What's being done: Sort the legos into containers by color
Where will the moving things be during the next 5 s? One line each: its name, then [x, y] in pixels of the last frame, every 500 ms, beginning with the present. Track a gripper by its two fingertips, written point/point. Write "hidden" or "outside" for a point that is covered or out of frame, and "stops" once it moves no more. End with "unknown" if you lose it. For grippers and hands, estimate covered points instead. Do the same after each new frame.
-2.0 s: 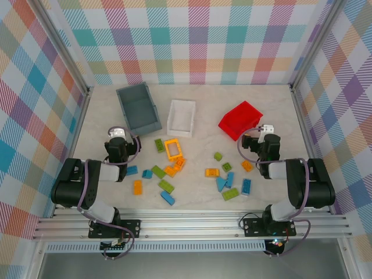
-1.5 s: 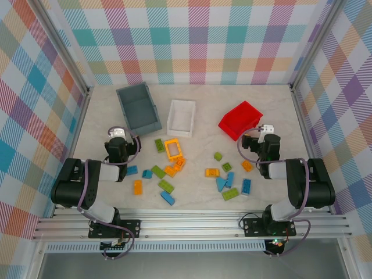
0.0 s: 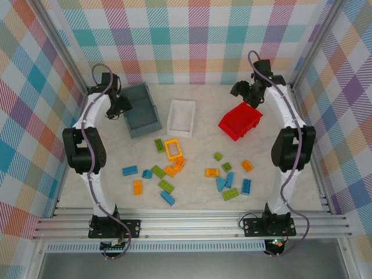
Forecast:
gray bin: [139, 110] [144, 109] [163, 113] stops
white bin: [181, 118] [181, 118] [193, 117] stops
red bin: [240, 120] [240, 120] [240, 120] [236, 120] [227, 119] [222, 118] stops
long blue brick: [130, 170] [130, 170] [130, 170] [130, 170] [130, 170] [130, 170] [130, 170] [129, 171] [133, 161] [141, 138] hidden
robot's left gripper: [116, 114]/[127, 109] [131, 116]/[135, 115] [148, 116]/[150, 116] [149, 114]/[157, 114] [137, 107]/[148, 106] [123, 132]/[135, 128] [124, 176]/[135, 165] [127, 180]/[131, 164] [129, 176]/[130, 172] [152, 120]/[156, 116] [164, 118]/[169, 116]
robot's right gripper: [234, 94]/[246, 102] [240, 112]/[252, 118] [247, 122]/[258, 129] [248, 121]/[252, 123] [236, 114]/[238, 114] [230, 108]/[241, 110] [193, 161]/[207, 156] [185, 184]/[199, 176] [185, 180]/[199, 173] [201, 147]/[217, 147] [199, 136]/[215, 137]

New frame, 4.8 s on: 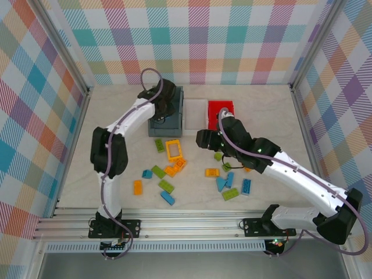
small orange brick: [247, 166] [247, 166] [247, 166] [247, 166] [246, 165] [232, 142] [223, 124] [223, 121] hidden [223, 115] [223, 115]
robot's left gripper: [162, 115]/[167, 113] [161, 121]/[171, 118] [164, 113]/[180, 109] [187, 158]/[205, 165] [187, 158]/[205, 166] [176, 152]/[195, 158] [170, 151]/[190, 155] [155, 150]/[174, 149] [149, 153]/[161, 148] [150, 147]/[161, 142] [151, 146]/[162, 142]
robot's right gripper: [199, 135]/[215, 137] [208, 138]/[224, 141] [244, 148]/[261, 162] [240, 156]/[253, 171] [242, 159]/[250, 168] [230, 136]/[239, 142] [216, 120]/[227, 124] [215, 113]/[229, 118] [198, 157]/[211, 154] [196, 161]/[209, 158] [195, 161]/[209, 157]

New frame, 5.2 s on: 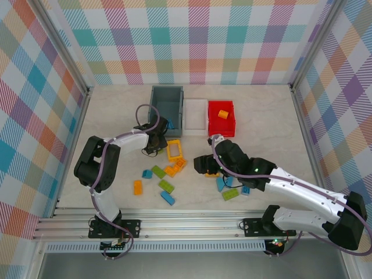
green rectangular brick: [159, 146] hidden hidden [195, 124] [194, 124] hidden [194, 124] stops
orange window frame piece: [174, 150] [174, 150] [174, 150] [174, 150] [174, 150] [174, 150] [174, 150] [176, 150] [183, 149] [210, 127] [221, 119]
robot's left gripper: [152, 148]/[160, 144] [150, 146]/[155, 144] [186, 118]/[192, 117] [191, 121]/[197, 121] [189, 119]/[200, 119] [174, 114]/[184, 112] [139, 154]/[150, 151] [139, 158]/[150, 155] [141, 158]/[152, 155] [160, 150]/[170, 148] [184, 144]/[195, 143]
robot's right gripper: [195, 161]/[208, 157] [197, 158]/[210, 155] [215, 137]/[228, 140] [217, 137]/[230, 141] [218, 143]/[231, 147] [199, 146]/[209, 146] [177, 149]/[184, 148] [180, 149]/[184, 149] [188, 149]/[190, 149] [220, 125]/[222, 126] [225, 116]/[228, 116]

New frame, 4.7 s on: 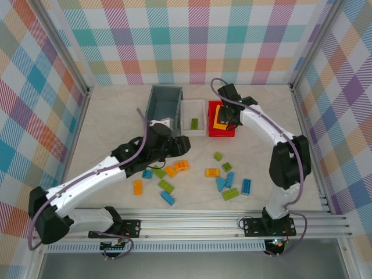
small teal brick: [147, 174] [147, 174] [147, 174] [147, 174] hidden hidden hidden [160, 125] stops
robot's left gripper: [177, 144]/[188, 142] [173, 147]/[186, 145] [138, 169]/[150, 161] [144, 180]/[149, 166] [147, 177]/[148, 170] [150, 134]/[153, 129] [159, 121]/[164, 118] [155, 124]/[165, 118] [166, 122]/[181, 116] [173, 153]/[188, 153] [171, 154]/[186, 153]
robot's right gripper: [227, 119]/[229, 119] [221, 118]/[229, 119] [202, 115]/[215, 113] [179, 178]/[189, 166] [177, 180]/[186, 169] [182, 165]/[194, 157] [184, 149]/[198, 145] [191, 152]/[205, 150] [209, 150]/[224, 150] [210, 158]/[221, 153] [215, 158]/[221, 156]

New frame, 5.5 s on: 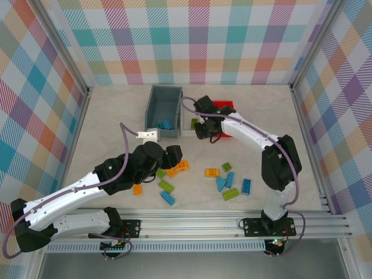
narrow blue brick: [167, 198] [167, 198] [167, 198] [167, 198] [167, 198] [168, 198] hidden hidden [160, 121] [159, 121] hidden
robot's left gripper: [163, 150]/[178, 149] [162, 151]/[177, 149] [160, 155]/[176, 153] [154, 169]/[167, 165] [159, 201]/[171, 193] [169, 200]/[174, 196] [159, 172]/[162, 169] [160, 124]/[164, 123] [156, 120]/[163, 119] [151, 118]/[161, 115] [144, 144]/[156, 140]
robot's right gripper: [201, 134]/[205, 133] [187, 122]/[194, 122] [191, 116]/[199, 116] [185, 154]/[195, 150] [197, 190]/[209, 181] [200, 192]/[211, 183] [197, 181]/[207, 175] [181, 147]/[194, 143] [182, 147]/[195, 144] [185, 158]/[201, 151] [188, 173]/[200, 158]

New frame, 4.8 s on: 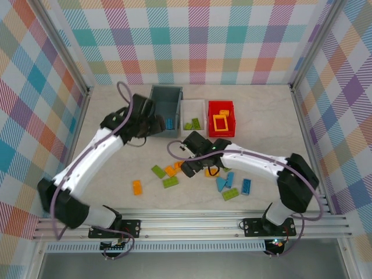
orange studded brick: [181, 166] [181, 166] hidden hidden [224, 113] [218, 113] [216, 111] stops
robot's left gripper: [148, 128]/[160, 125] [135, 151]/[146, 146] [136, 157]/[146, 152] [162, 152]/[173, 148] [197, 142]/[210, 141] [197, 143]/[211, 143] [158, 166]/[171, 161] [148, 175]/[159, 166] [154, 173]/[160, 168] [161, 145]/[166, 142] [192, 111]/[197, 109]
robot's right gripper: [187, 168]/[201, 155] [183, 172]/[193, 156] [180, 162]/[184, 156] [209, 131]/[216, 129] [220, 111]/[226, 112] [214, 109]/[224, 113] [214, 113]/[224, 115] [189, 176]/[200, 168] [186, 178]/[197, 169] [200, 156]/[215, 150] [210, 130]/[225, 132]

